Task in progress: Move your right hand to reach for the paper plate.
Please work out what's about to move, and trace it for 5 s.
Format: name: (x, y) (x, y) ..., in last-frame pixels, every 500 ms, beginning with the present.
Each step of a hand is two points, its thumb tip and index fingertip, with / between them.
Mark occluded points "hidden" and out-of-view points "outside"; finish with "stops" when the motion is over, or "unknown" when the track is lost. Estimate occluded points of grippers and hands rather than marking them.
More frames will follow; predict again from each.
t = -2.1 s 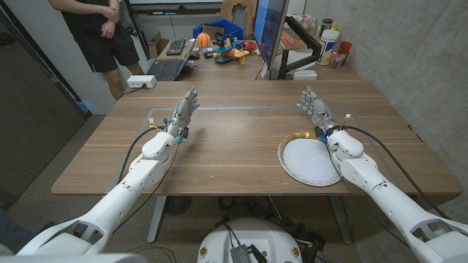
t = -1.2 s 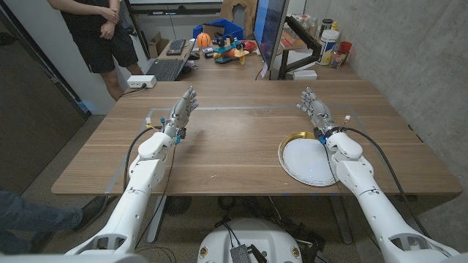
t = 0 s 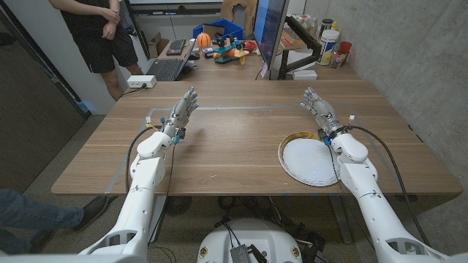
right robot hand: (309, 88)/(306, 91) (310, 89)/(307, 92) (311, 90)/(308, 92) (312, 92)/(309, 93) (313, 93)/(310, 94) (313, 95)/(312, 95) (312, 97)/(311, 96) (311, 99)/(310, 97) (310, 100)/(310, 98) (309, 102)/(310, 100) (308, 104)/(309, 101)

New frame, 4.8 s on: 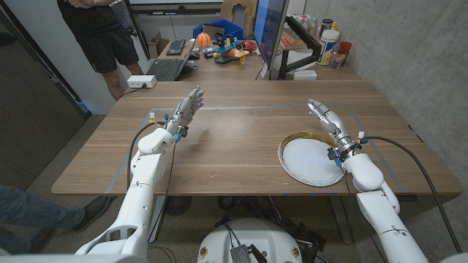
right robot hand: (309, 103)/(309, 100) (307, 106)/(308, 101) (306, 108)/(307, 103) (306, 110)/(308, 104) (305, 112)/(308, 105) (305, 115)/(307, 107) (302, 118)/(305, 109) (300, 120)/(304, 110) (298, 123)/(302, 112) (297, 125)/(301, 113) (295, 127)/(300, 115)

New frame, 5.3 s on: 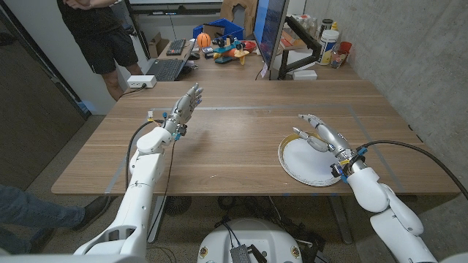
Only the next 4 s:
right robot hand: (294, 128)/(299, 115) (292, 131)/(298, 117) (292, 133)/(298, 119) (291, 134)/(298, 120) (290, 136)/(298, 122) (290, 139)/(298, 123) (289, 142)/(299, 125) (289, 145)/(297, 128) (288, 147)/(296, 130)

